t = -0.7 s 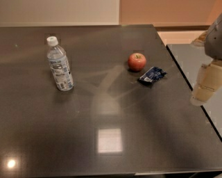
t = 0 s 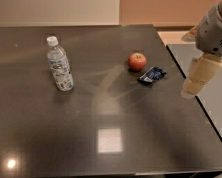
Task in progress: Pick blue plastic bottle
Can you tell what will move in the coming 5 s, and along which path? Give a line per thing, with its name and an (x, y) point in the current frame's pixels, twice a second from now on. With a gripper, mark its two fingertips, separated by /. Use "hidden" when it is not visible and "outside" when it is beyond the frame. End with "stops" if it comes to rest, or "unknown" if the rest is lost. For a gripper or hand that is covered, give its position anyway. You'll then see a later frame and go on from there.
clear plastic bottle with blue label: (60, 66) (60, 66) (60, 66) (60, 66) (60, 66) (60, 66) (60, 66) (60, 66) (61, 65) (61, 64) (65, 60)
robot gripper: (187, 96)/(183, 38) (165, 87)/(164, 34) (143, 79)/(145, 31) (124, 78)/(128, 33) (100, 78)/(106, 37) (83, 78)/(90, 41) (71, 76)/(79, 41) (62, 74)/(70, 41) (58, 71)/(63, 46) (58, 68)/(61, 51) (62, 64)/(65, 46)

